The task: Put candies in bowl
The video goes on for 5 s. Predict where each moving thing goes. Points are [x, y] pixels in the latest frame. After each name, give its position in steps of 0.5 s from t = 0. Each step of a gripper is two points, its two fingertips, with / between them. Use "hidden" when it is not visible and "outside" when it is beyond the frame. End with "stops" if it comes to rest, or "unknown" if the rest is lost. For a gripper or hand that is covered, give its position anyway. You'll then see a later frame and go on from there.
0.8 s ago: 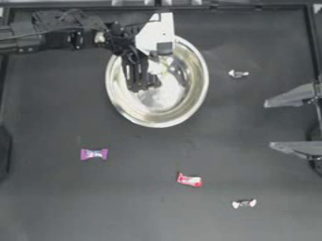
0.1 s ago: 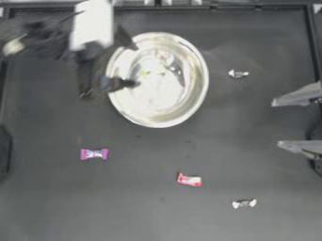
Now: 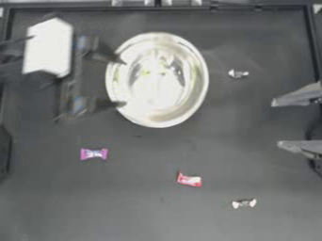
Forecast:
black candy with white twisted ends: [238, 74] [238, 74] [238, 74] [238, 74] [238, 74] [238, 74] [238, 74] [238, 74] [239, 74] [239, 67] [222, 54]
left gripper: [126, 63]/[127, 104] [75, 78]/[77, 116] [67, 95]/[68, 132] [71, 97]/[71, 133] [72, 98]/[72, 134] [73, 98]/[73, 134] stops
right gripper: [272, 103]/[278, 144] [270, 101]/[275, 140] [268, 91]/[271, 129] [257, 57]/[256, 88] [248, 42]/[246, 68] [241, 49]/[239, 72] [238, 57]/[236, 77] [237, 63]/[235, 78] [236, 70]/[236, 77] [236, 65]/[236, 69] [219, 53]/[218, 56]

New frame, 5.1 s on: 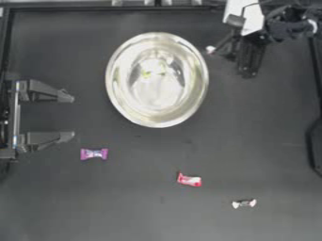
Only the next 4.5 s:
black candy with white twisted ends: [217, 51] [183, 64] [166, 72] [167, 78] [169, 80] stops
left gripper: [74, 99]/[75, 134] [74, 99]/[75, 134] [74, 100]/[75, 135] [74, 102]/[75, 135] [73, 104]/[74, 138] [73, 108]/[73, 141] [73, 111]/[72, 145] [83, 106]/[82, 137] [91, 121]/[89, 150] [94, 135]/[91, 161]
right gripper: [213, 49]/[212, 53] [179, 61]/[179, 64] [164, 60]/[161, 72] [165, 53]/[161, 76] [184, 59]/[181, 88] [215, 75]/[214, 107] [247, 91]/[248, 127] [262, 98]/[264, 136] [262, 97]/[263, 133] [262, 96]/[263, 132]

